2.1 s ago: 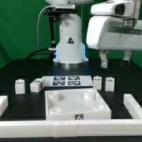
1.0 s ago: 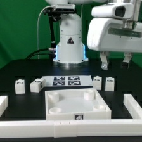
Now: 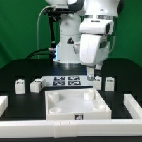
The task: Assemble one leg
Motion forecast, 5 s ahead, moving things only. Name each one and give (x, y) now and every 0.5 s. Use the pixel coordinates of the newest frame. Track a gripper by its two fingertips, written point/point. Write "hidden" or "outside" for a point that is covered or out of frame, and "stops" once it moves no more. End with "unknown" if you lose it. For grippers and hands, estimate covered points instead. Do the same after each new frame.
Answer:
white square tabletop: (76, 105) (76, 105) (76, 105) (76, 105) (76, 106) (75, 107) (93, 109) (103, 109) stops
gripper: (92, 79)/(97, 75) (79, 91)/(76, 84) (75, 99)/(72, 91) (74, 99)/(72, 92) (73, 96)/(73, 95) (73, 96)/(73, 95) (90, 97)/(90, 97) (100, 98)/(99, 97) (100, 100)/(98, 95) (101, 102)/(98, 93) (100, 98)/(98, 90)

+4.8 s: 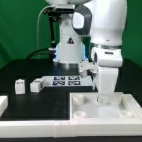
gripper: (101, 102)/(98, 93) (100, 91)/(101, 84) (98, 91)/(104, 85) (95, 85)/(112, 82) (101, 83)/(121, 82) (99, 83)/(119, 82) (99, 79)/(118, 79) (102, 78)/(121, 78) (101, 78)/(120, 79) (103, 78)/(121, 79) (106, 80)/(123, 80)

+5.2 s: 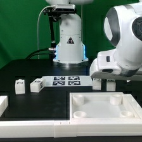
white table leg with tags: (111, 84) (111, 84) (111, 84) (111, 83) (112, 76) (116, 68) (118, 66) (119, 64) (122, 67) (123, 74) (121, 80)
gripper: (106, 81)/(124, 82) (104, 83)/(122, 83) (107, 83)/(115, 84) (107, 83)/(115, 83) (108, 75)/(116, 76) (110, 66)/(119, 66) (113, 65)/(121, 65) (114, 64)/(123, 64) (116, 66)/(125, 65) (116, 77)/(125, 76) (116, 78)/(126, 77)

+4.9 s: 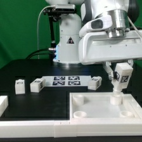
white square tabletop: (103, 109) (103, 109) (103, 109) (103, 109) (103, 109) (102, 109) (100, 109) stops
white table leg with tags: (122, 78) (119, 87) (122, 91) (126, 92) (134, 95) (130, 99) (127, 100) (125, 101) stops
gripper: (116, 78)/(125, 77) (111, 90)/(121, 89) (116, 93)/(126, 92) (120, 91)/(130, 90) (127, 96)/(138, 95) (123, 101)/(133, 100) (120, 101)/(131, 100) (114, 103)/(136, 100) (113, 104)/(137, 100) (108, 103)/(133, 100) (114, 99)/(139, 94)

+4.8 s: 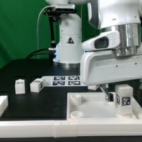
white square tabletop: (100, 109) (100, 109) (100, 109) (101, 109) (102, 109) stops
white table leg with tags: (124, 101) (125, 101) (125, 101) (126, 101) (127, 101) stops
gripper: (113, 101)/(138, 97) (113, 101)/(139, 96) (120, 100)/(131, 97) (120, 99)/(133, 98) (123, 99)/(134, 101) (125, 98)/(135, 102) (118, 98)/outside (115, 101)/outside (116, 102)/(141, 97) (123, 101)/(134, 99) (122, 100)/(135, 101)

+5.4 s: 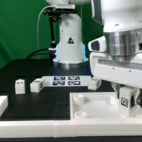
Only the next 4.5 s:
gripper: (124, 100)/(134, 103) (123, 99)/(136, 104) (115, 98)/(141, 102) (113, 100)/(141, 99) (113, 102)/(138, 97) (120, 101)/(131, 99) (119, 100)/(132, 99) (123, 98)/(133, 101) (126, 98)/(133, 102) (121, 96)/(140, 103)

